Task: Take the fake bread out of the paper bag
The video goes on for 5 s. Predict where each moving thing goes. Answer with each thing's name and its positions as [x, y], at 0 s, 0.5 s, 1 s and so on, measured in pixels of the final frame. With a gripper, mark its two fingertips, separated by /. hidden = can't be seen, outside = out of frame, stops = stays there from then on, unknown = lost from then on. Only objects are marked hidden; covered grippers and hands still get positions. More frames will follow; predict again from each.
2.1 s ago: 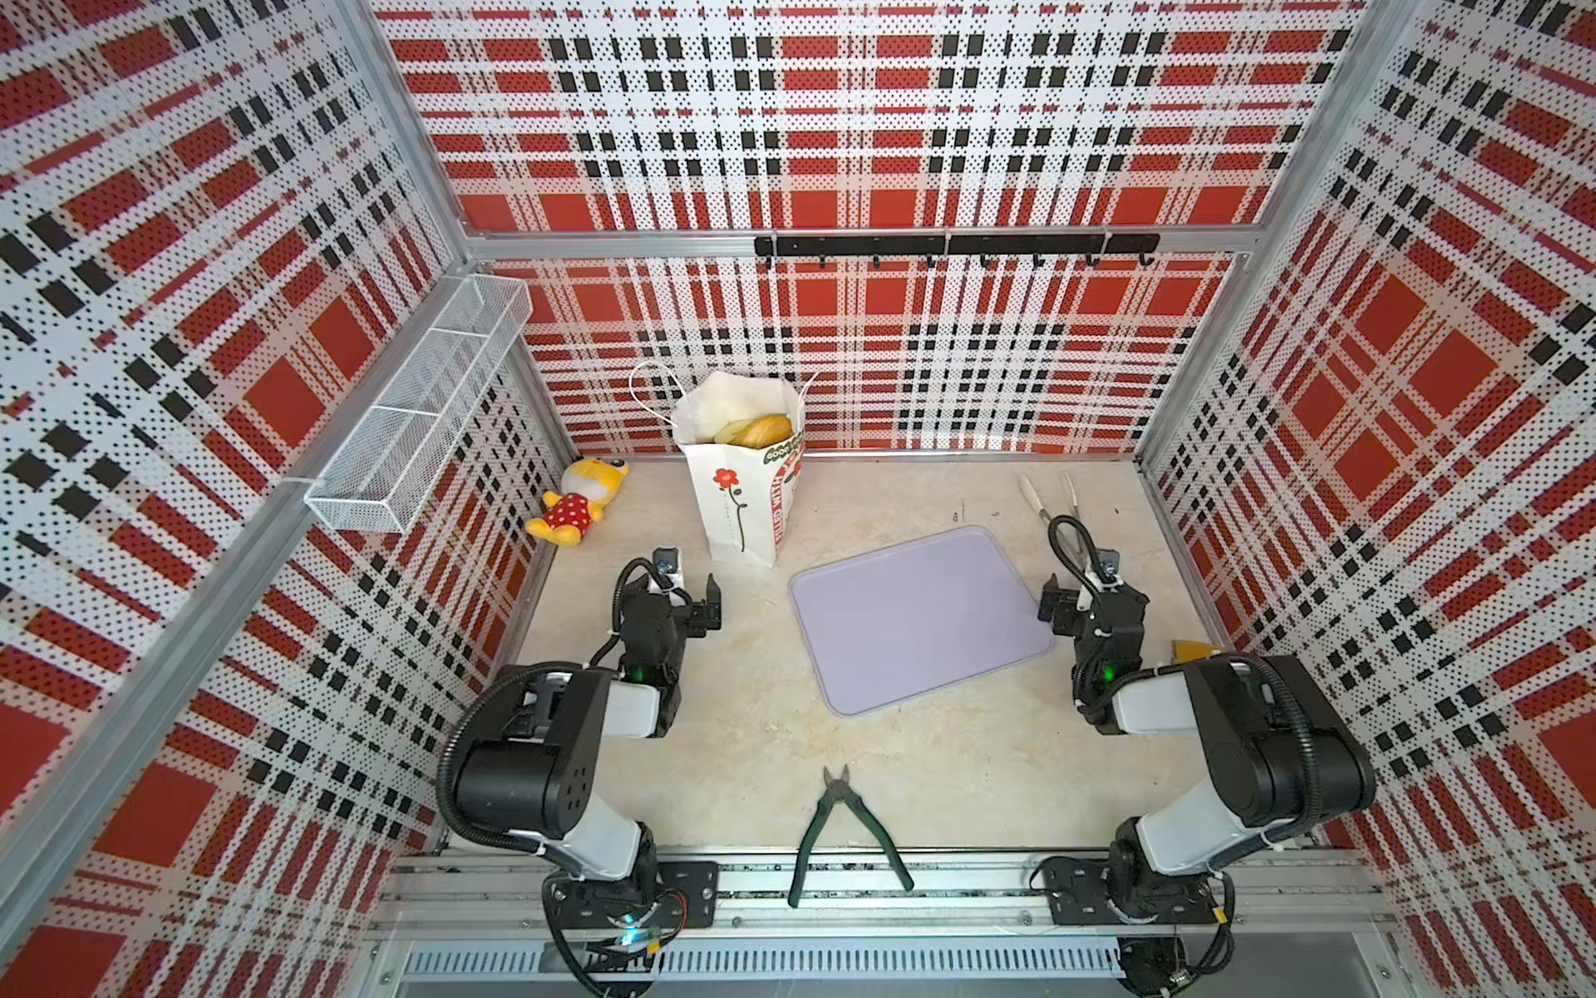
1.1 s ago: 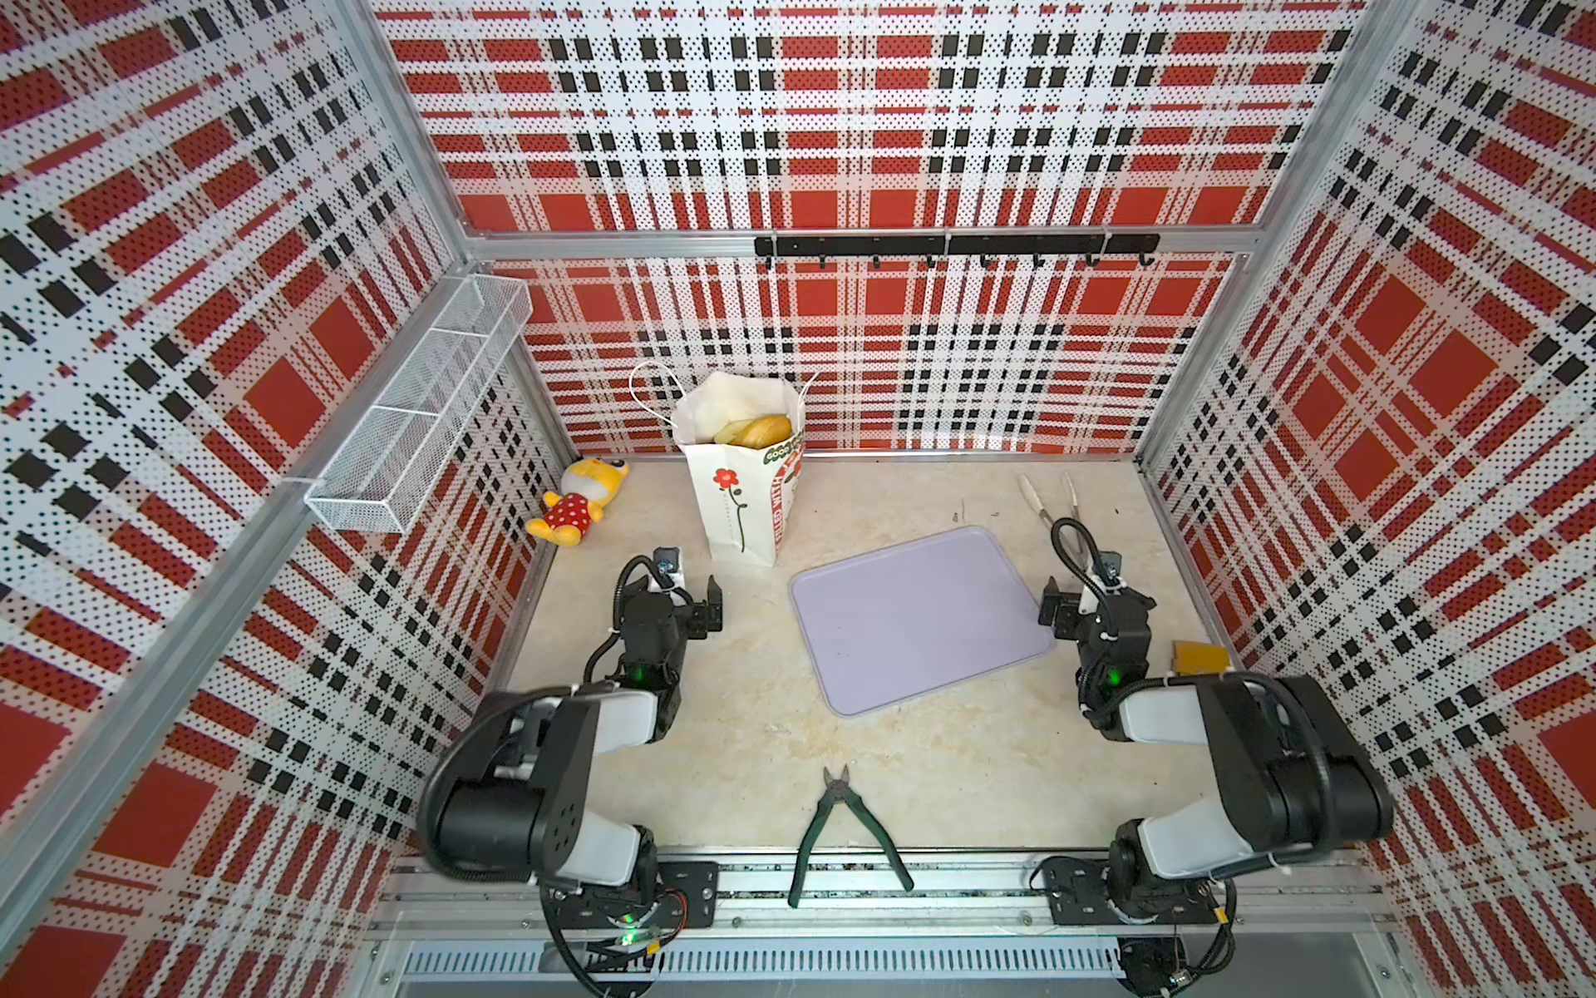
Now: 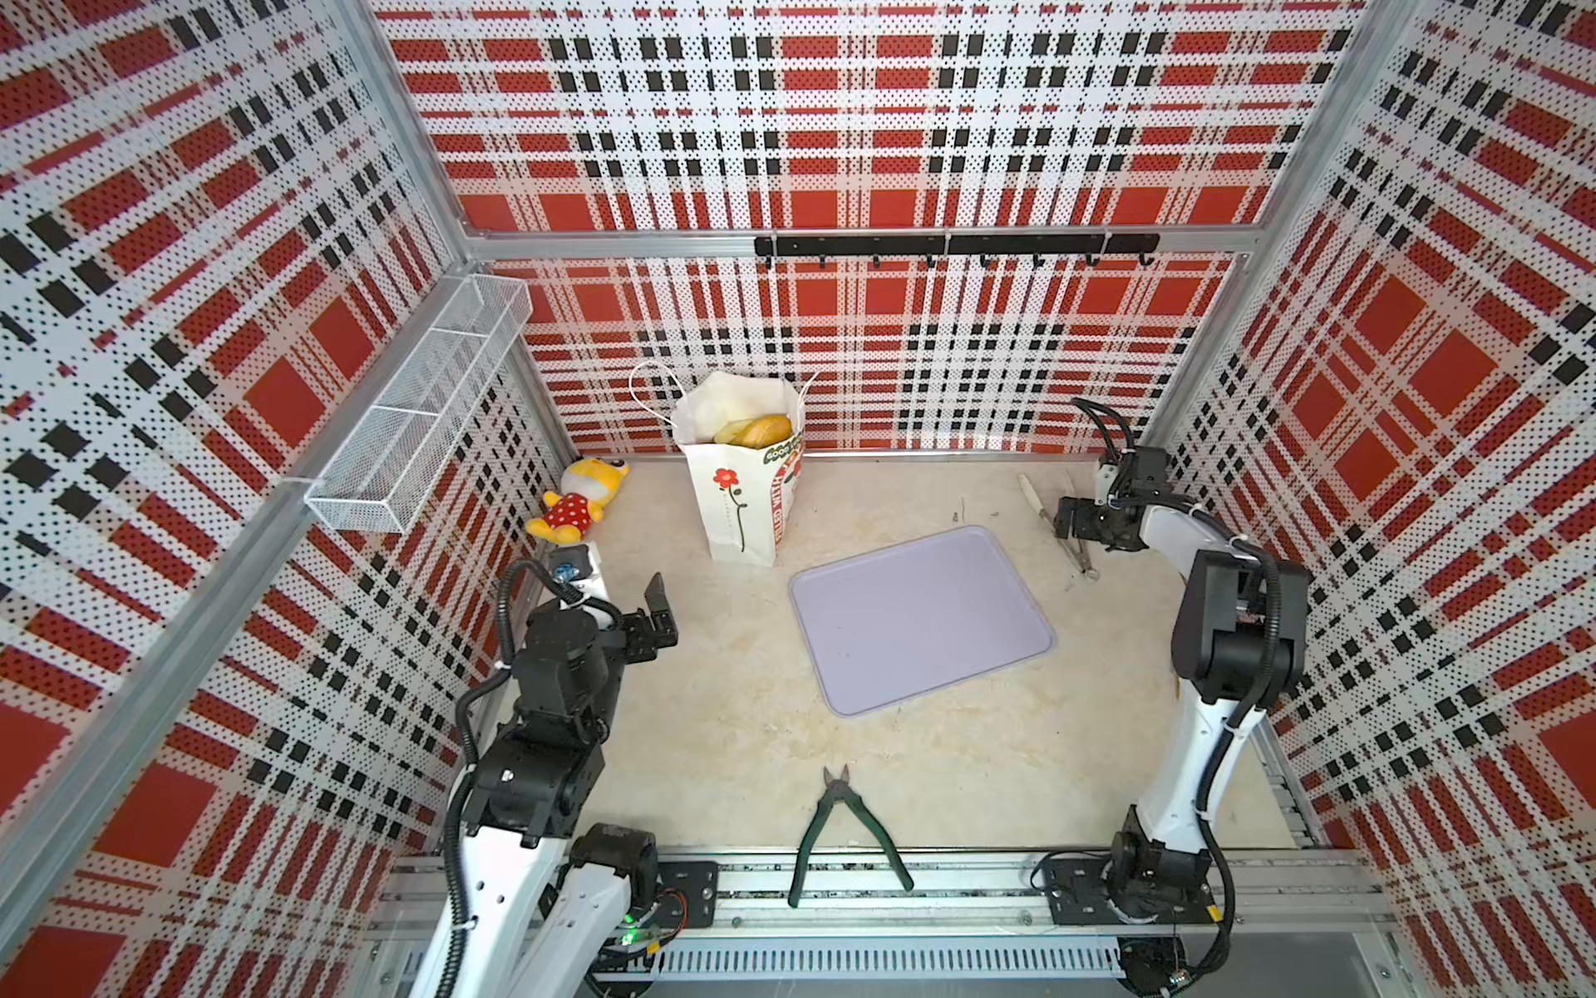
white-tipped metal tongs: [1062, 524] [1062, 524] [1062, 524] [1060, 524] [1056, 497] [1049, 531] [1047, 581] [1050, 623] [1053, 652] stops
robot's left gripper: [581, 590]/[658, 578] [591, 604]/[667, 595] [591, 612]/[667, 603] [587, 607]/[664, 599] [590, 598]/[670, 594] [609, 466]/[690, 461] [649, 435]/[709, 425] [645, 445]/[688, 426] [661, 435]/[696, 416] [672, 428]/[698, 412] [678, 428]/[695, 416]
robot's right gripper: [1056, 522]/[1108, 529] [1058, 532]/[1104, 536] [1055, 545]/[1090, 549] [1055, 548]/[1069, 548] [1060, 518]/[1080, 521] [1062, 554]/[1080, 561] [1059, 610]/[1073, 618] [1067, 662]/[1081, 668] [1070, 691]/[1084, 697] stops

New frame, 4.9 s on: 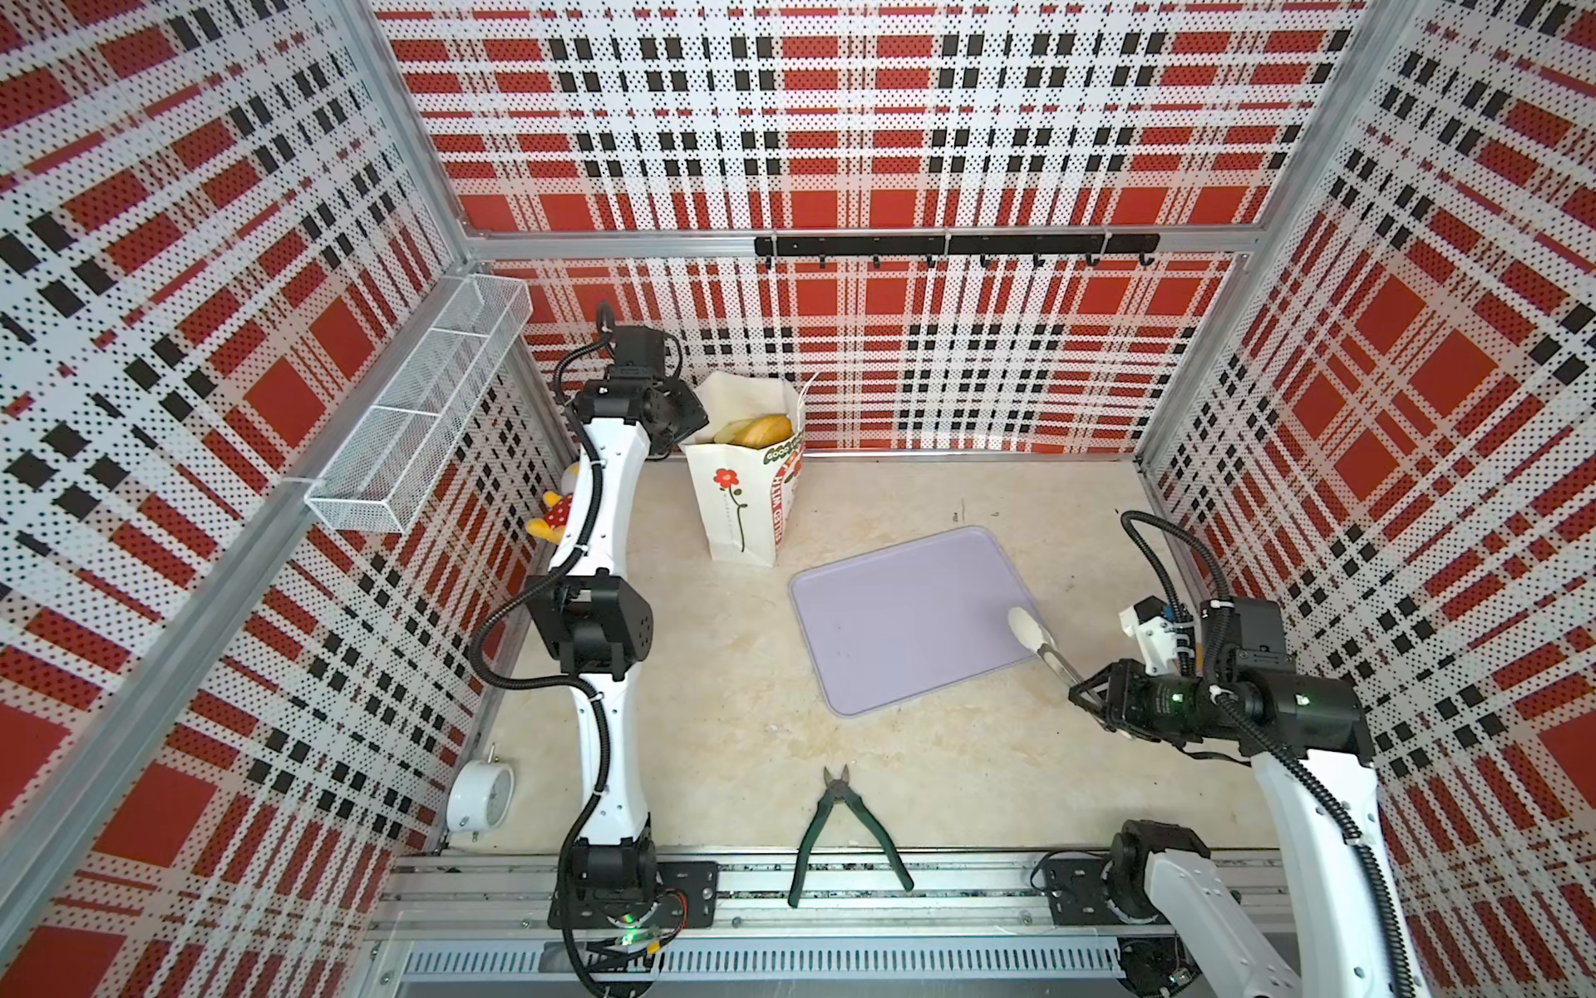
floral white paper bag: [743, 467] [746, 467] [746, 467] [733, 456] [731, 453] [747, 484] [756, 531] [754, 552] [752, 558] stops
yellow ring-shaped bread: [736, 432] [738, 432] [738, 432] [727, 421] [734, 421] [765, 471] [773, 525] [768, 548] [768, 558] [768, 569] [777, 575]
golden oblong bread: [766, 437] [768, 437] [768, 437] [756, 437] [755, 449] [763, 501] [757, 560] [751, 585] [751, 596] [751, 606] [755, 609]
white-tipped metal tongs: [1055, 656] [1057, 659] [1060, 659] [1063, 641] [1056, 623] [1011, 600] [918, 598] [857, 602] [831, 599] [806, 596] [807, 598]
robot's left gripper: [676, 430]/[698, 416] [682, 424]/[691, 418] [687, 423]/[688, 423] [678, 418]/[678, 418] [694, 376]/[694, 376] [732, 442]/[733, 442] [721, 499]/[722, 499] [720, 538]/[721, 539] [724, 555]/[724, 555] [724, 553]/[725, 553] [735, 560]/[735, 560]
robot's right gripper: [1072, 696]/[1086, 702] [1072, 697]/[1086, 703] [1073, 697]/[1087, 704] [1076, 683]/[1089, 688] [1067, 648]/[1078, 653] [1050, 630]/[1060, 634] [955, 629]/[966, 628] [856, 657]/[869, 655] [820, 624]/[838, 626] [804, 614]/[825, 619] [793, 621]/[813, 626]

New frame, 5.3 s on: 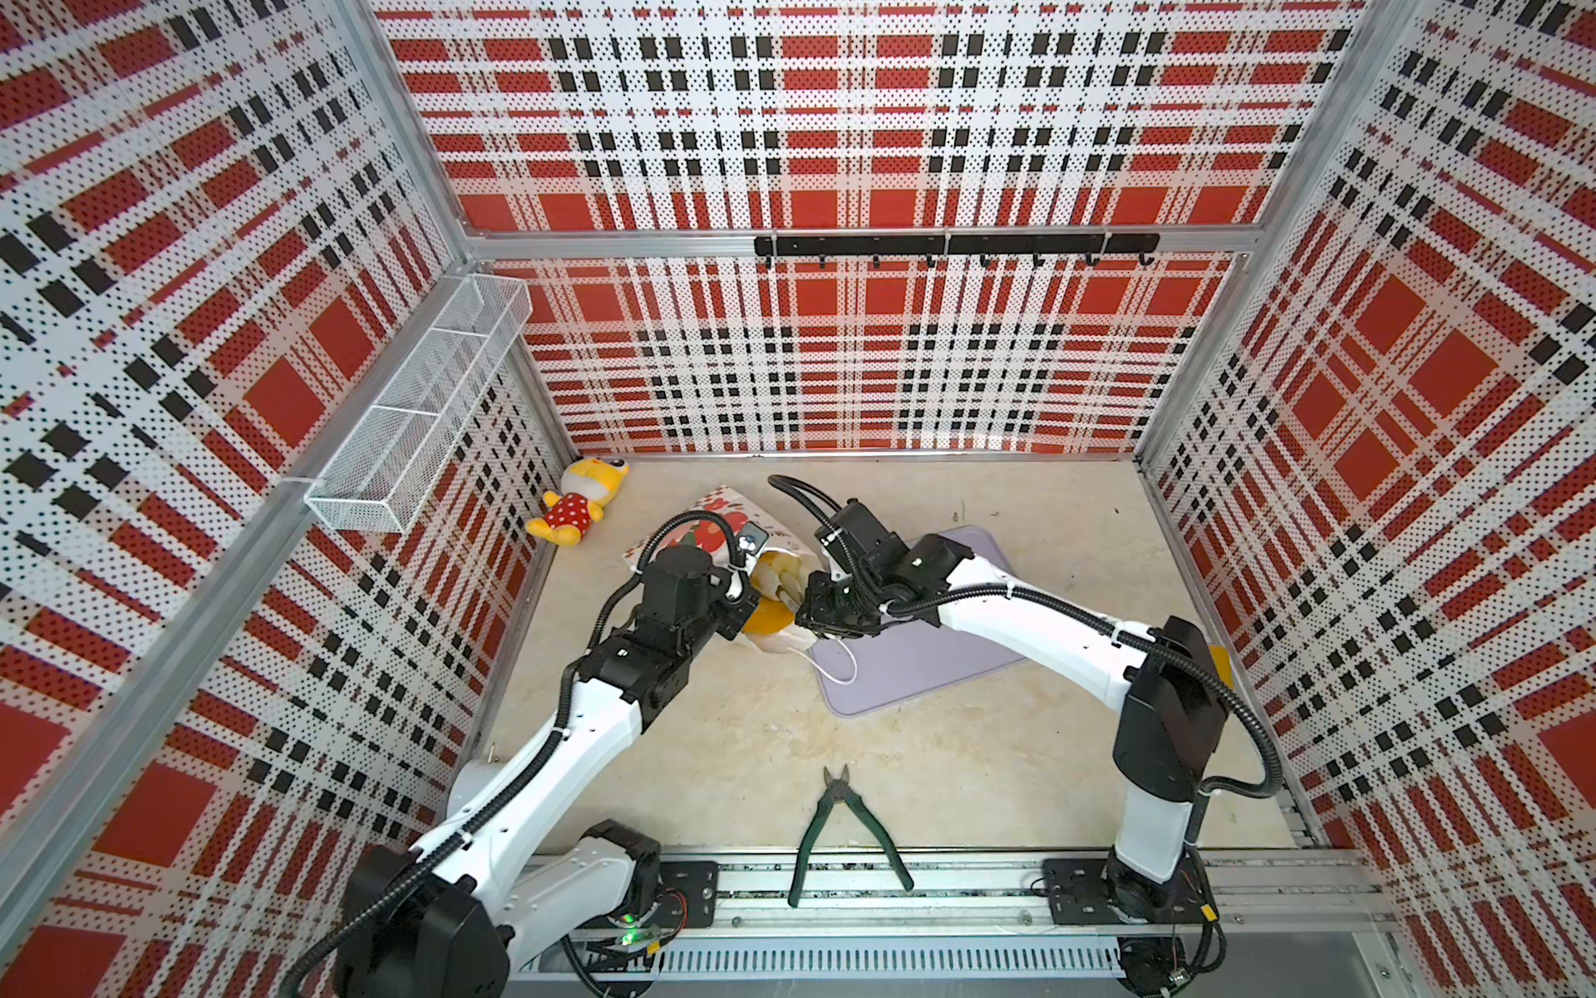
yellow ring-shaped bread: [783, 579] [788, 581] [809, 577] [866, 569] [892, 575] [882, 587] [869, 596] [858, 604] stops
white-tipped metal tongs: [808, 599] [816, 616] [850, 625] [909, 619] [929, 621] [911, 653] [889, 702] [870, 741] [870, 741] [873, 735] [905, 699]
robot's right gripper: [798, 620]/[815, 624] [825, 647]/[839, 647] [858, 669]/[870, 668] [950, 647]/[960, 651] [930, 636]/[940, 643] [946, 656]/[964, 669] [950, 677]/[976, 690] [904, 749]/[939, 726] [888, 747]/[908, 725] [893, 747]/[895, 745] [918, 728]/[920, 725]

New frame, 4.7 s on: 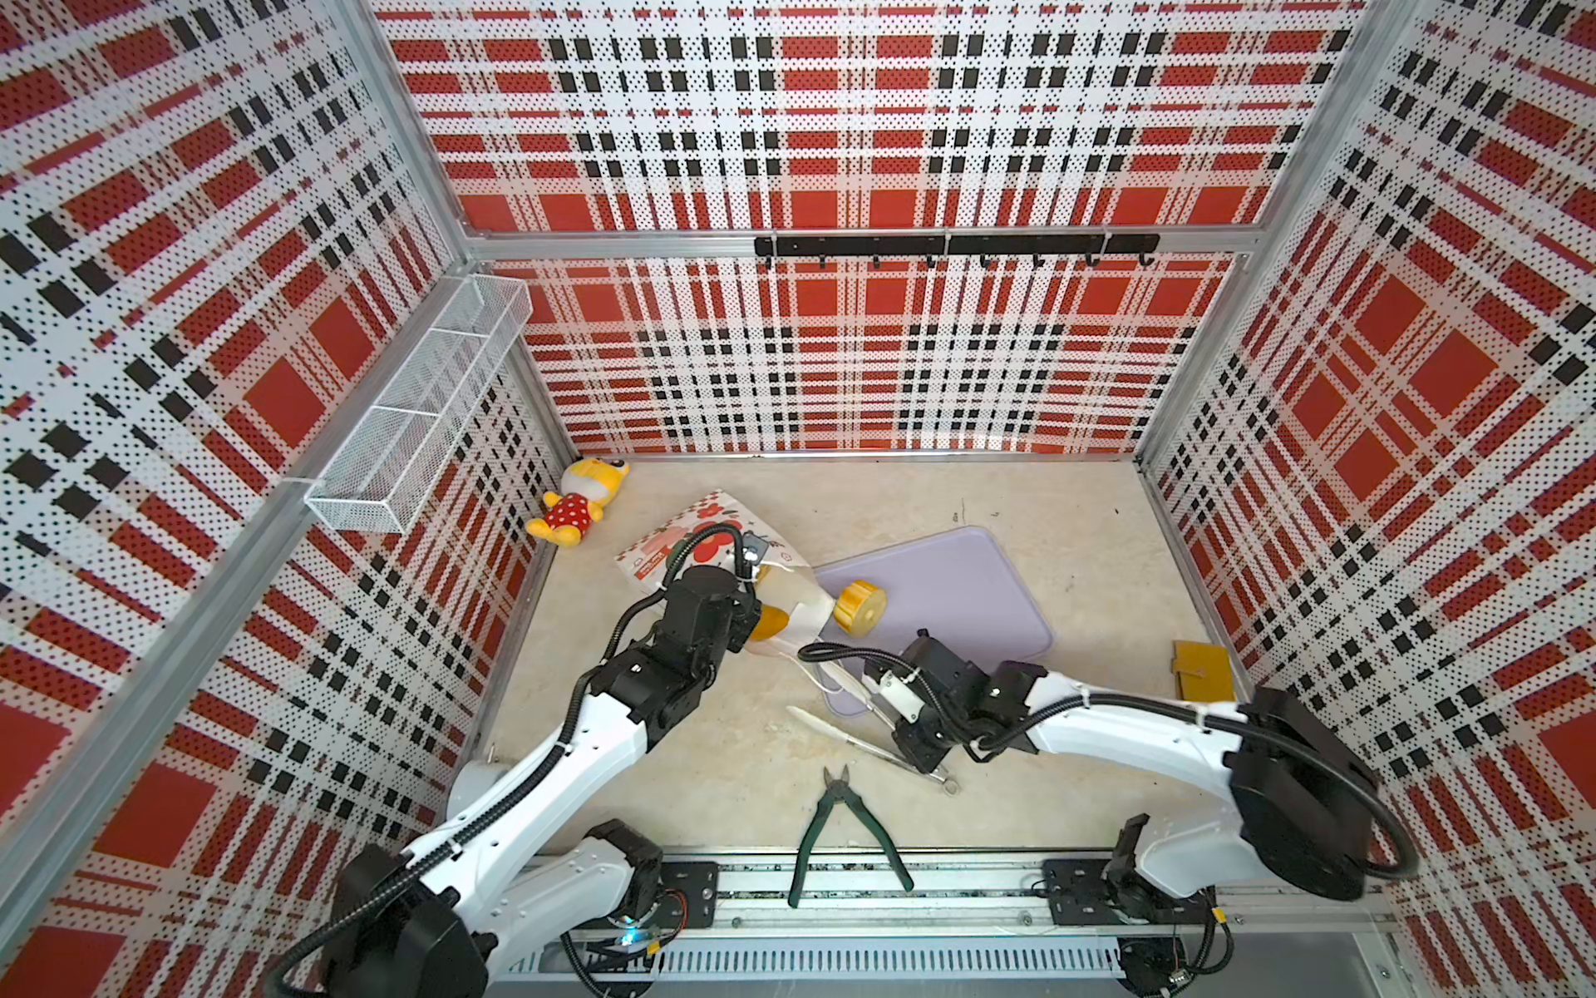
white-tipped metal tongs: [875, 731] [947, 668] [1075, 586] [1087, 586] [1092, 586] [1094, 588] [1043, 594] [957, 603] [921, 623] [919, 651] [921, 675]
robot's right gripper: [898, 742]/[900, 739] [977, 669]/[980, 667] [1078, 599]/[1082, 600] [1085, 596]/[1118, 606] [1076, 595]/[1123, 608] [1078, 602]/[1108, 607] [1084, 603]/[1098, 605] [995, 607]/[1004, 610] [867, 635]/[876, 637] [873, 675]/[882, 678] [922, 695]/[931, 698]

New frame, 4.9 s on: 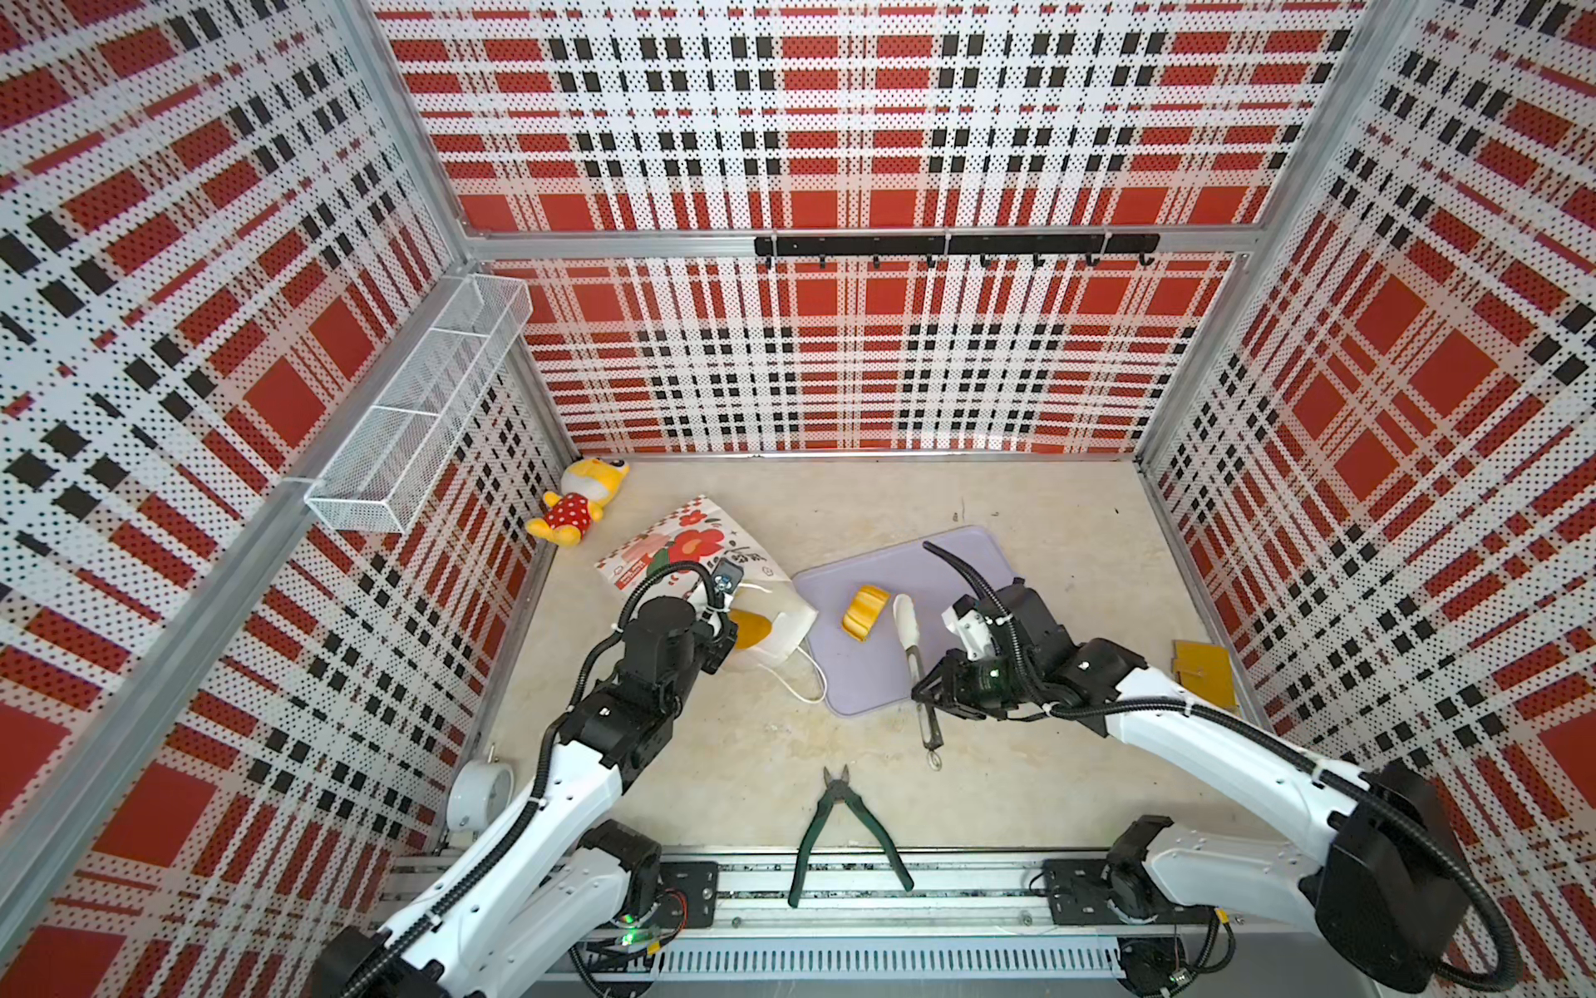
yellow ring-shaped bread: [865, 609] [835, 586] [833, 584] [842, 595] [848, 601] [865, 601] [925, 604] [965, 554] [973, 571] stops
white-tipped metal tongs: [918, 674] [935, 681] [855, 631] [890, 652] [898, 632] [896, 634] [935, 681] [1013, 669] [988, 601] [955, 649] [905, 654]
lilac tray: [920, 619] [920, 619] [920, 619] [930, 628] [935, 634] stops
robot's right gripper: [913, 695]/[921, 698] [932, 702]/[941, 704] [854, 646]/[863, 648] [885, 662]/[893, 665] [894, 635]/[902, 638] [877, 651]/[885, 654] [928, 707]/[936, 711] [1001, 692]/[1011, 695] [982, 620]/[991, 624] [950, 665]/[964, 671] [950, 670]/[970, 678]

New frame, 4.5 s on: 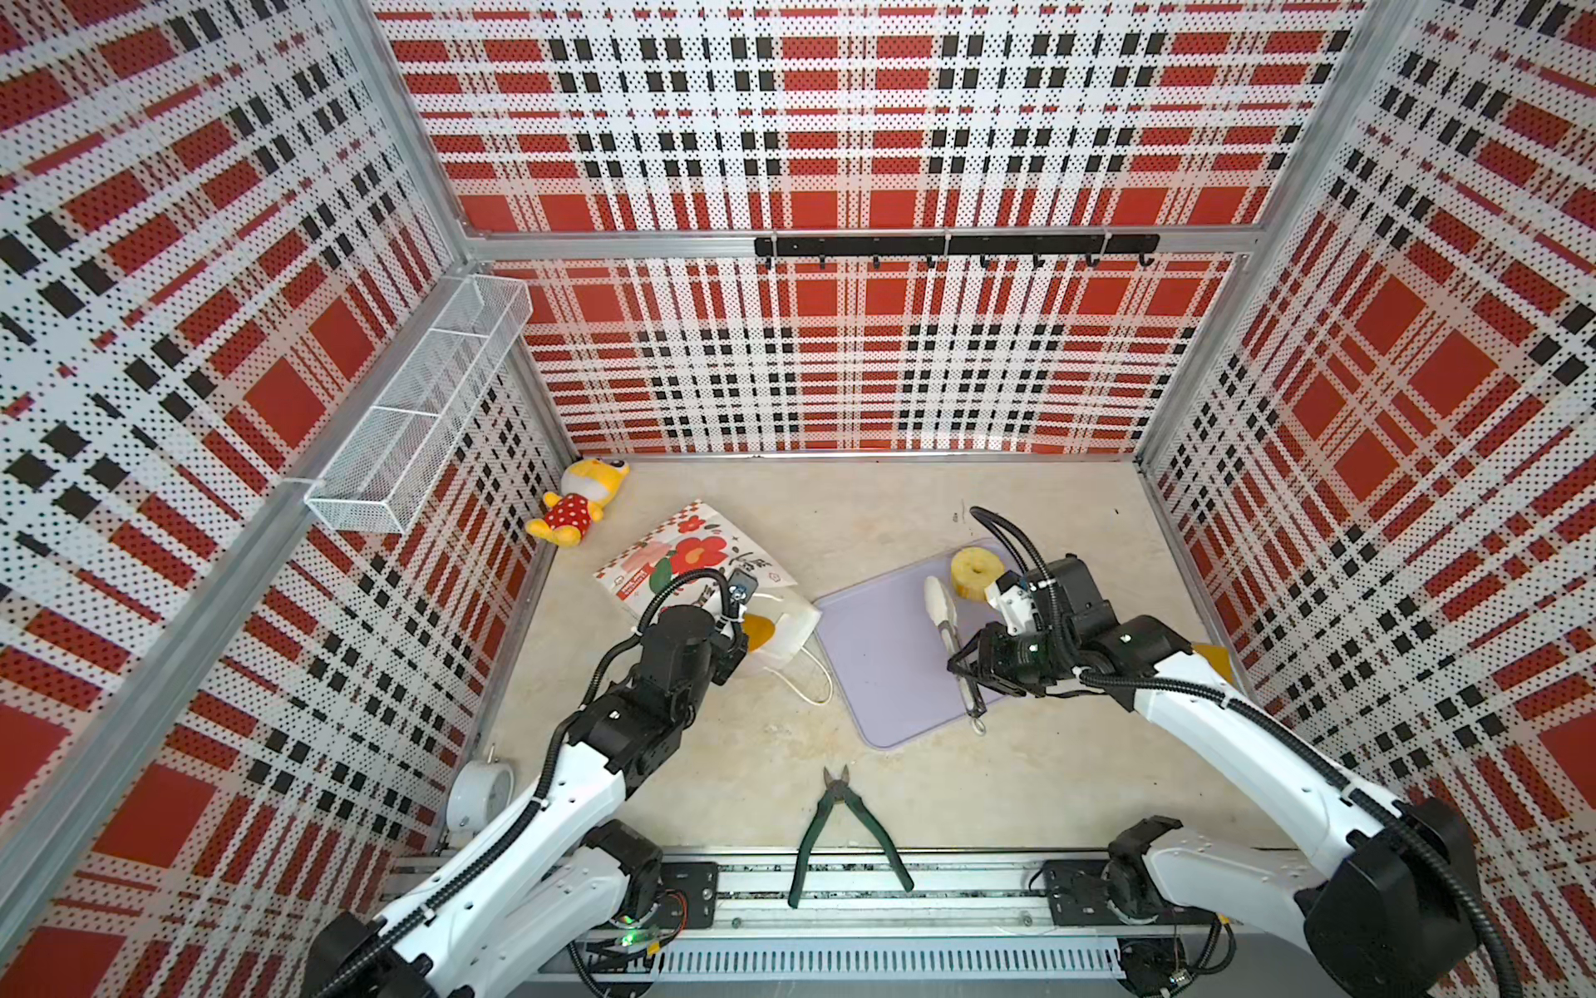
white-tipped metal tongs: [955, 649] [905, 654] [855, 659] [810, 656] stops
robot's right gripper: [950, 665]/[964, 671] [950, 670]/[970, 678] [897, 686]/[911, 688] [819, 670]/[834, 670] [828, 667]/[843, 653] [827, 664]/[841, 646] [822, 666]/[836, 642] [807, 650]/[815, 635] [821, 664]/[827, 653] [837, 671]/[843, 660] [834, 671]/[845, 648]

